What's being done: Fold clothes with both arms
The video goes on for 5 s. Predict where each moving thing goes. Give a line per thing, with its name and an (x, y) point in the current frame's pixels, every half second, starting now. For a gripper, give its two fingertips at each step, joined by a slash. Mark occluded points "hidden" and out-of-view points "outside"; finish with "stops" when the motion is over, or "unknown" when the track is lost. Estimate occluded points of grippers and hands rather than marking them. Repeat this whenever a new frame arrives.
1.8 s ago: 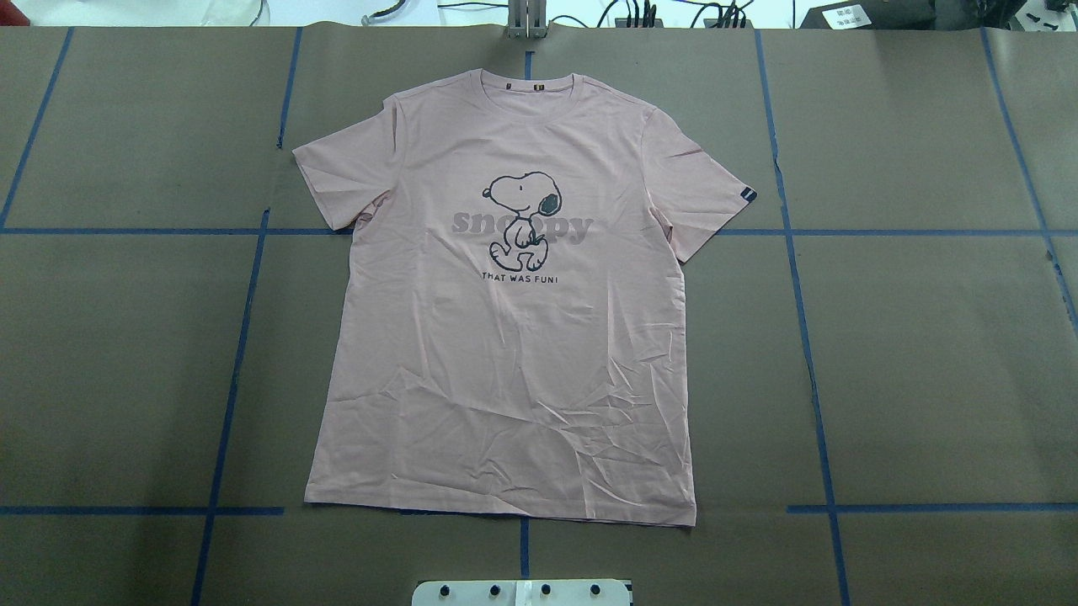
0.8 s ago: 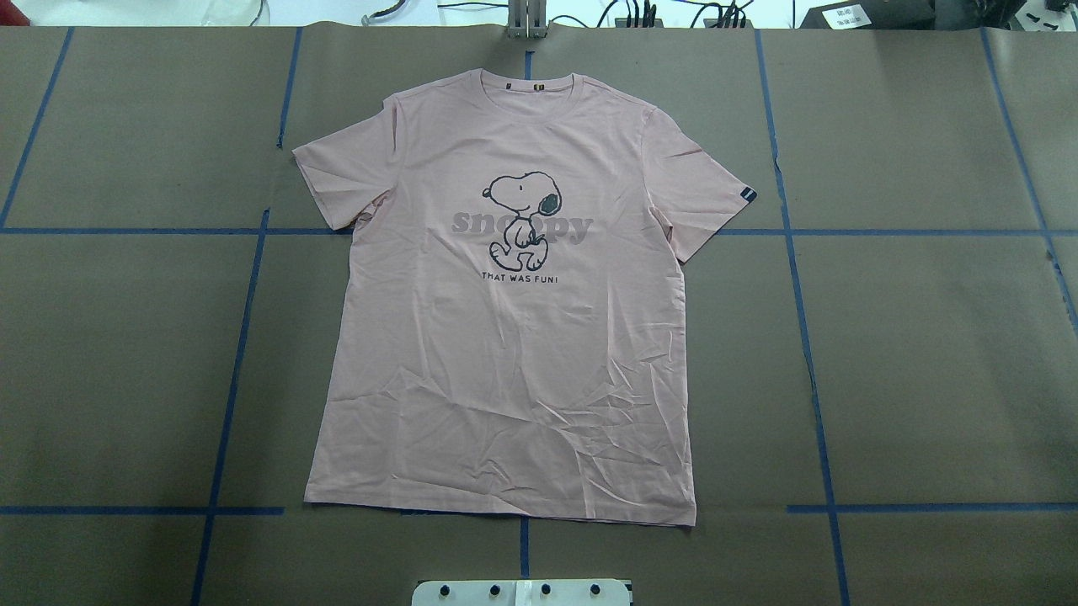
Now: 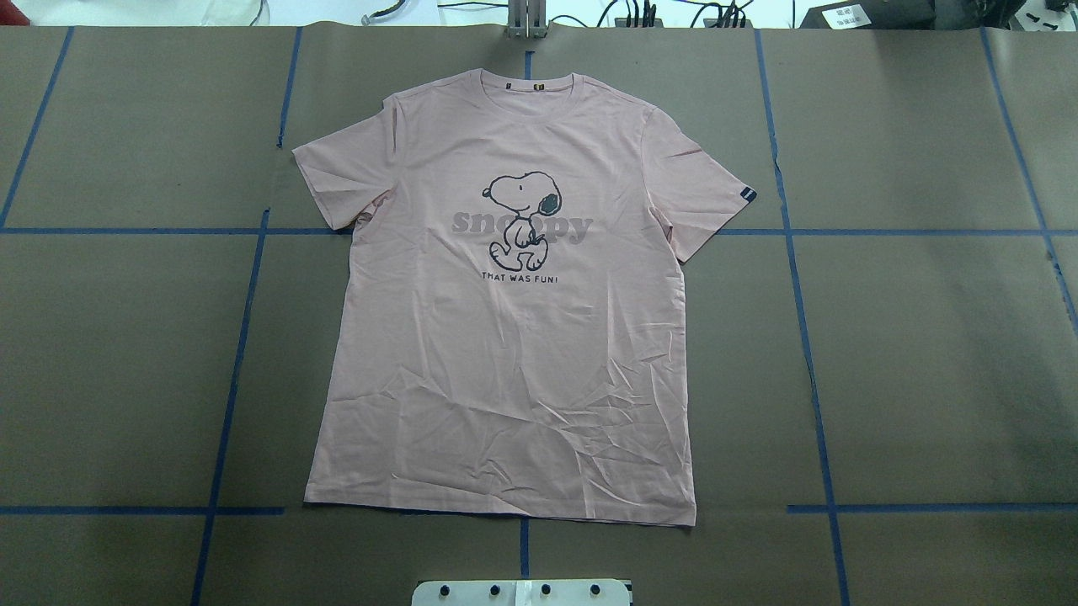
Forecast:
robot's left gripper: outside outside outside/(24, 105) stops
robot's right gripper: outside (986, 80)/(1049, 81) (842, 120)/(892, 126) (763, 165)/(799, 170) (743, 178)/(773, 182) (737, 176)/(766, 181) (735, 183)/(762, 187) (734, 187)/(759, 191) (737, 186)/(739, 186) (696, 161)/(698, 161) (638, 154)/(640, 155)

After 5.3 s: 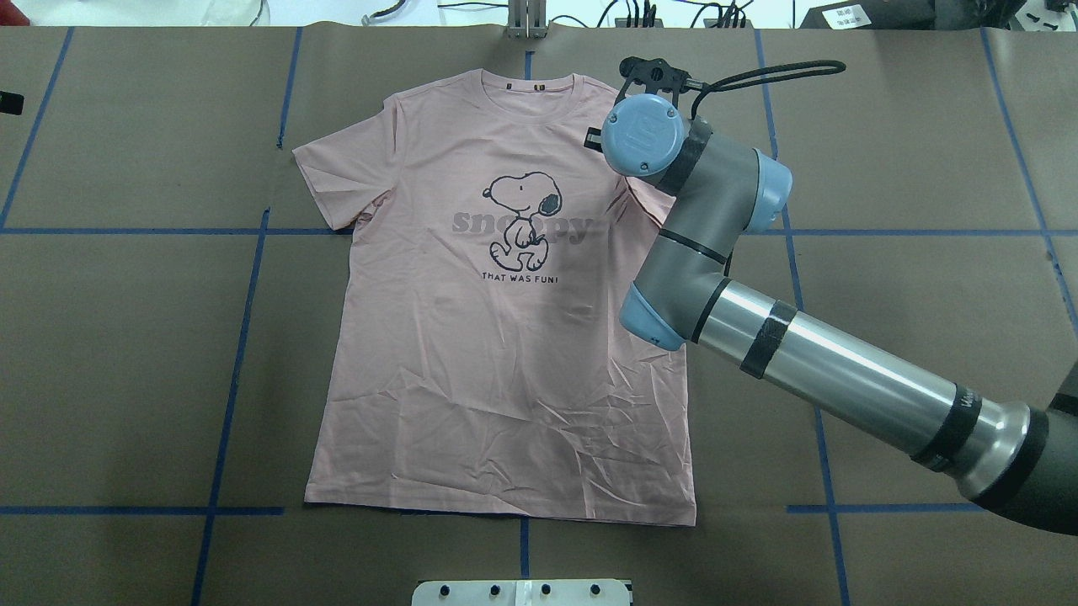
robot's left gripper: outside/(24, 106) outside/(24, 106) (39, 102)/(94, 123) (170, 126)/(202, 129) (243, 128)/(275, 131) (283, 148)/(312, 150) (287, 148)/(313, 150) (291, 150)/(313, 151) (302, 157)/(315, 158) (317, 152)/(318, 152) (348, 130)/(349, 130)
robot's right gripper: (626, 154)/(628, 154) (605, 156)/(621, 160) (602, 136)/(659, 143) (743, 107)/(803, 105) (829, 131)/(887, 120) stops

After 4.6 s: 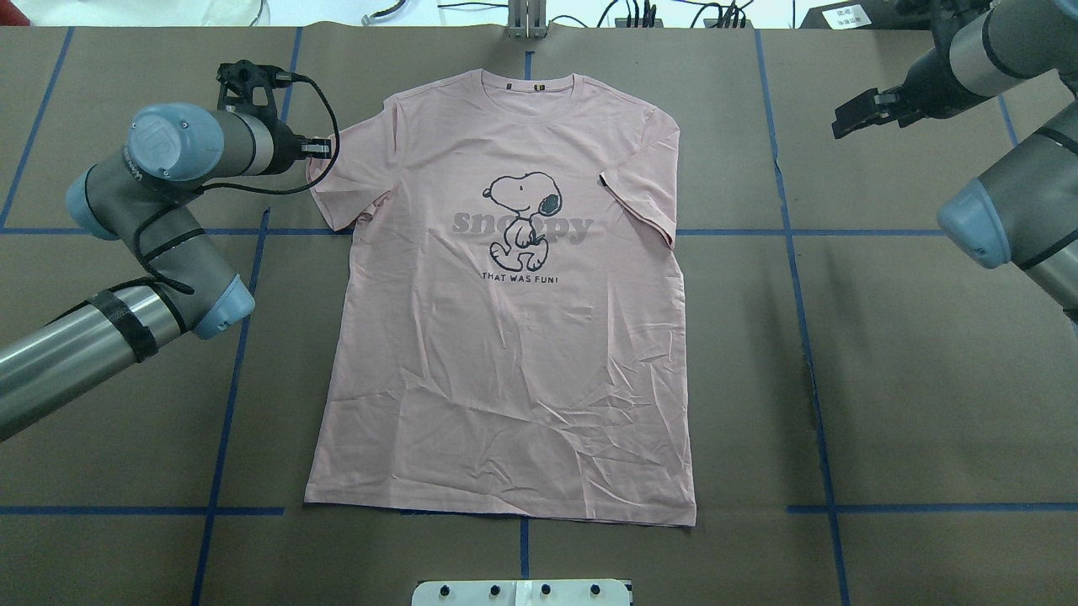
robot's left gripper: (320, 149)/(321, 149) (355, 129)/(356, 129) (402, 144)/(403, 144) (396, 145)/(433, 144) (379, 184)/(442, 183) (348, 277)/(413, 278) (310, 417)/(368, 412) (297, 468)/(341, 463) (297, 473)/(337, 469) (304, 480)/(334, 476) (306, 487)/(336, 484)
robot's right gripper: (835, 132)/(894, 122) (834, 132)/(894, 121) (833, 130)/(893, 120) (813, 127)/(874, 119) (726, 189)/(788, 192) (665, 358)/(729, 367) (673, 475)/(733, 489) (670, 483)/(731, 498) stops

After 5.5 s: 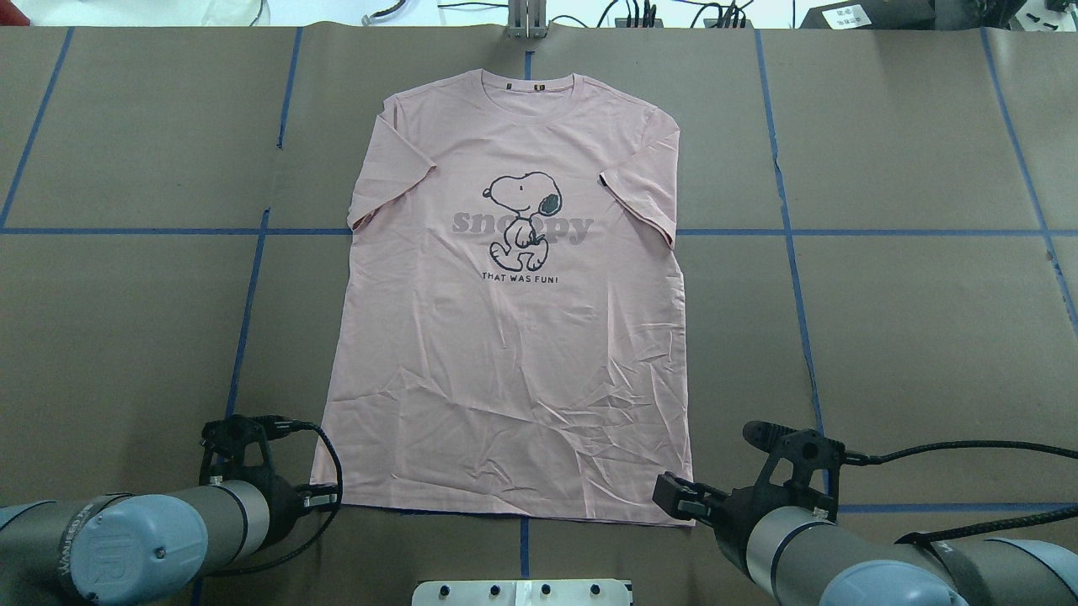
pink Snoopy T-shirt: (514, 303) (514, 303) (514, 303) (514, 303) (514, 303) (514, 303) (519, 308) (522, 343) (515, 394) (514, 354) (513, 314)
robot's left gripper: (312, 490)/(331, 488) (323, 489)/(324, 489) (332, 489)/(333, 488) (334, 489)/(335, 489) (334, 489)/(335, 489) (334, 490)/(335, 490) (343, 488)/(344, 488) (315, 530)/(316, 529) (269, 505)/(270, 505) (306, 315)/(307, 315) (318, 216)/(319, 216)
robot's right gripper: (666, 480)/(729, 496) (662, 491)/(722, 505) (662, 497)/(708, 510) (667, 504)/(705, 514) (670, 509)/(704, 517) (682, 510)/(693, 513) (690, 502)/(691, 502) (750, 502)/(751, 503) (792, 491)/(794, 492) (716, 354)/(717, 354) (698, 238)/(699, 238)

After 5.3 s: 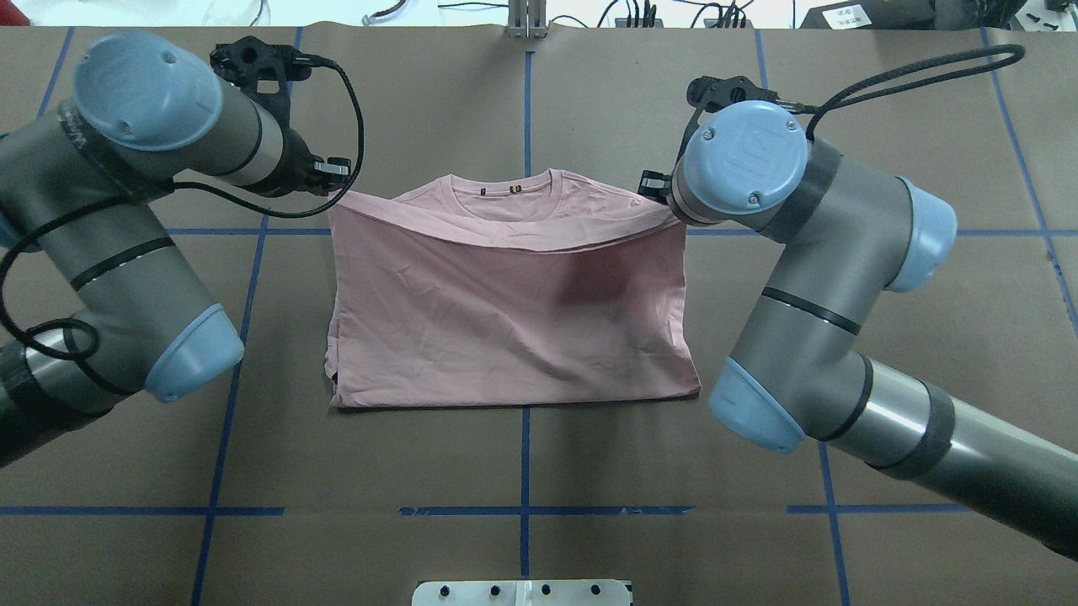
pink Snoopy T-shirt: (512, 293) (509, 290) (509, 290) (509, 290) (509, 290) (509, 290) (509, 290) (509, 290) (506, 288) (490, 280) (451, 259)
robot's left gripper: (324, 189)/(325, 189) (337, 179)/(338, 179) (344, 201)/(345, 201) (344, 204)/(347, 205) (319, 200)/(362, 207) (291, 298)/(349, 302) (325, 363)/(350, 363) (331, 377)/(354, 377) (341, 378)/(341, 378) (298, 312)/(299, 312) (280, 194)/(281, 194)
robot's right gripper: (684, 206)/(685, 206) (662, 197)/(663, 197) (669, 204)/(669, 204) (669, 205)/(670, 205) (650, 194)/(691, 196) (656, 196)/(718, 196) stops

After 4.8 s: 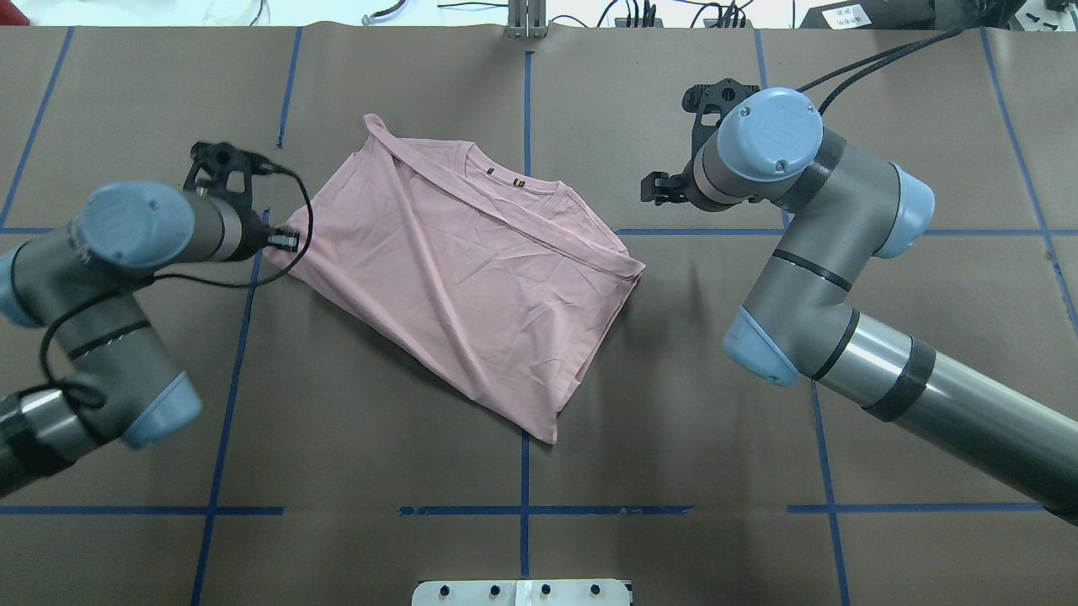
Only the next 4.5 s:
pink Snoopy T-shirt: (467, 269) (418, 233) (399, 217) (399, 217) (399, 217) (399, 217) (404, 219) (430, 230) (466, 249) (506, 280)
robot's left gripper: (280, 234)/(281, 234) (256, 124)/(256, 124) (229, 102)/(258, 113) (214, 98)/(269, 120) (214, 99)/(270, 119) (216, 98)/(271, 118) (216, 99)/(271, 118) (218, 99)/(273, 118) (226, 102)/(281, 121) (230, 106)/(285, 124)
robot's right gripper: (658, 199)/(720, 200) (658, 199)/(720, 200) (639, 193)/(700, 197) (537, 173)/(587, 187) (501, 200)/(541, 209) (508, 214)/(541, 219) (523, 220)/(526, 221) (537, 223)/(538, 223) (601, 273)/(602, 273) (629, 347)/(631, 347)

